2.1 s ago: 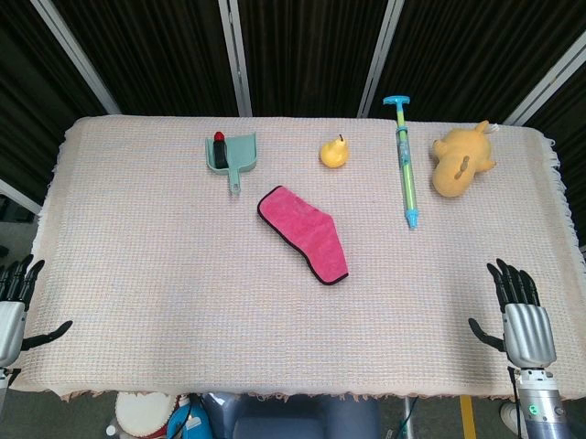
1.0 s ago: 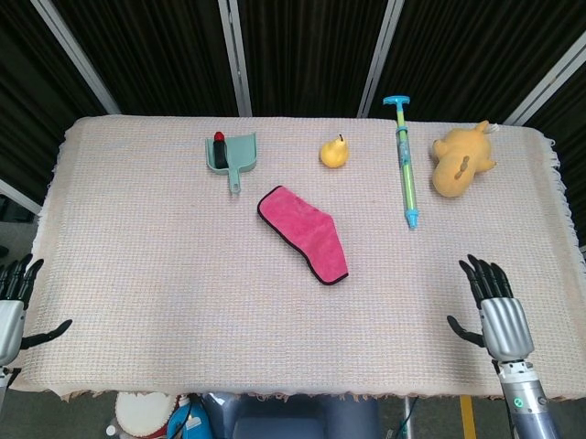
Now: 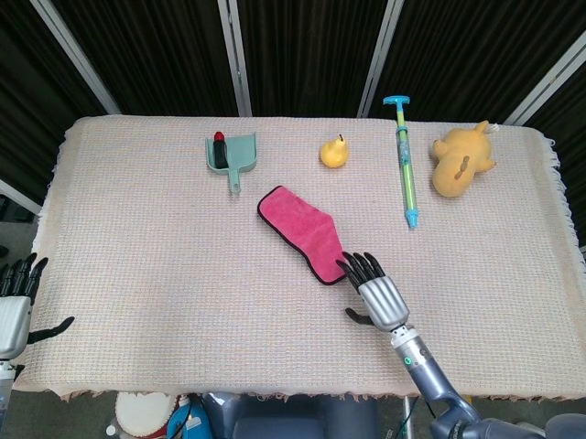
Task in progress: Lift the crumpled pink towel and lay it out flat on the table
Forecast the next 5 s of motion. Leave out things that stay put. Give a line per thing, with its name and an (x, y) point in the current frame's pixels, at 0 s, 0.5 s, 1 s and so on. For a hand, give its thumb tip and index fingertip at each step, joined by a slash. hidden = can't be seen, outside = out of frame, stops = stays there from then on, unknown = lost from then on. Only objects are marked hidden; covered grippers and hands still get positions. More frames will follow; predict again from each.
pink towel with black trim: (306, 232) (306, 232) (306, 232) (306, 231) (306, 231) (306, 230) (313, 228) (322, 231) (318, 236) (309, 238) (293, 233)
left robot hand: (74, 317)/(48, 258) (75, 317)/(49, 258) (76, 316)/(49, 258) (76, 317)/(50, 258) (77, 318)/(51, 259) (79, 318)/(53, 259) (88, 311)/(62, 252) (120, 290)/(97, 230) (166, 271)/(147, 212) (211, 263)/(198, 207) (242, 265)/(233, 218)
right robot hand: (346, 309)/(336, 261) (333, 299)/(325, 251) (329, 287)/(322, 242) (328, 278)/(322, 245) (328, 277)/(327, 270) (330, 272)/(328, 265) (346, 249)/(344, 239) (354, 225)/(351, 212) (333, 221)/(329, 206) (303, 219)/(299, 206) (296, 213)/(291, 198)

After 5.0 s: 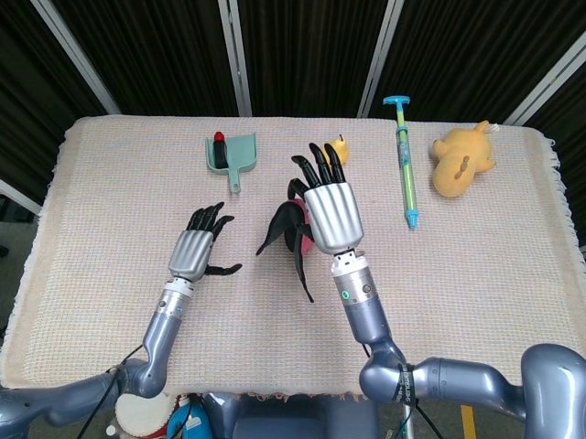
pink towel with black trim: (293, 233) (290, 233) (294, 233) (296, 233) (297, 233) (297, 234) (299, 234) (297, 237) (298, 235) (303, 228) (307, 218)
left robot hand: (242, 265)/(233, 218) (258, 263)/(252, 225) (267, 272)/(262, 231) (270, 273)/(266, 236) (267, 266)/(263, 241) (261, 258)/(258, 245) (254, 252)/(254, 245) (241, 243)/(242, 234) (234, 232)/(235, 222) (233, 214)/(234, 204) (241, 194)/(241, 185)
right robot hand: (296, 213)/(291, 198) (295, 209)/(291, 194) (300, 208)/(296, 193) (303, 209)/(300, 194) (305, 210)/(301, 195) (308, 211)/(304, 197) (310, 213)/(307, 198) (317, 217)/(314, 202) (331, 217)/(328, 202) (347, 210)/(344, 197) (353, 195)/(351, 184)

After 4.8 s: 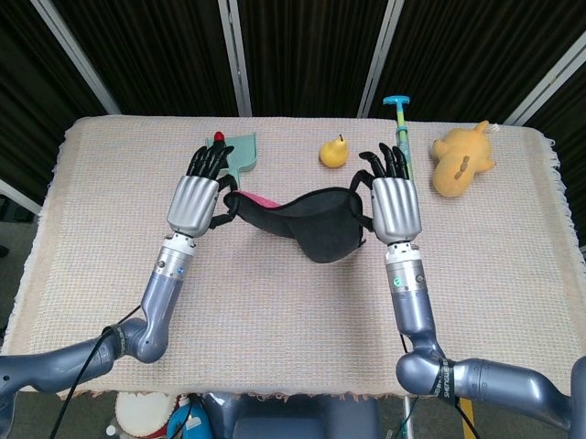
pink towel with black trim: (307, 221) (308, 213) (311, 191) (311, 192) (309, 213) (303, 239) (301, 254) (300, 262) (300, 265) (300, 270) (300, 274)
left robot hand: (235, 200)/(235, 191) (249, 185)/(249, 175) (270, 161)/(268, 152) (268, 173)/(267, 164) (252, 213)/(252, 205) (237, 252)/(237, 245) (235, 275)/(234, 269) (235, 288)/(234, 283) (233, 294)/(233, 288) (235, 305)/(233, 300) (236, 315)/(234, 310)
right robot hand: (354, 201)/(353, 190) (352, 185)/(350, 174) (349, 155)/(347, 144) (353, 172)/(351, 161) (359, 210)/(358, 201) (359, 252)/(359, 245) (354, 277)/(355, 271) (352, 294)/(352, 288) (353, 305)/(353, 299) (353, 313)/(353, 307) (355, 321)/(355, 315)

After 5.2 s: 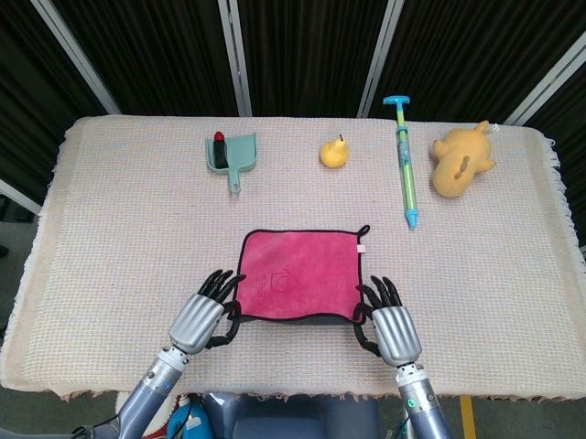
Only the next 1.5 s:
pink towel with black trim: (300, 276) (300, 281) (301, 288) (301, 291)
left robot hand: (236, 319)/(234, 314) (238, 328)/(235, 323) (239, 348)/(244, 313) (205, 337)/(208, 284)
right robot hand: (356, 324)/(356, 318) (359, 329)/(359, 324) (365, 337)/(361, 308) (391, 328)/(388, 283)

